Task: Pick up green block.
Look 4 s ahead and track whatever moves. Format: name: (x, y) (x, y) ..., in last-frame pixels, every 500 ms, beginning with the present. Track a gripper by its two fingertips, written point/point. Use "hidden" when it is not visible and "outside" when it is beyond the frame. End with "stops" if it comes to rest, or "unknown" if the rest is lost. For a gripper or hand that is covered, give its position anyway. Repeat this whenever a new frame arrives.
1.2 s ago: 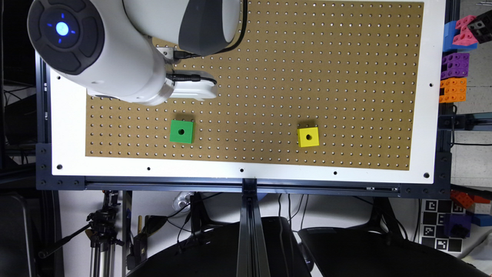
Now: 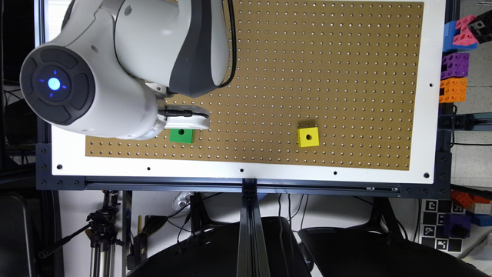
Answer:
green block: (182, 132) (182, 132) (182, 132) (182, 132) (182, 132) (183, 132) (182, 132) (177, 132) (172, 132)
robot gripper: (155, 120)/(198, 122) (158, 123)/(200, 125) (161, 127)/(201, 129) (163, 129)/(201, 131) (165, 132)/(202, 133) (169, 132)/(199, 133) (171, 131)/(193, 132) (165, 131)/(189, 132) (159, 131)/(184, 132)

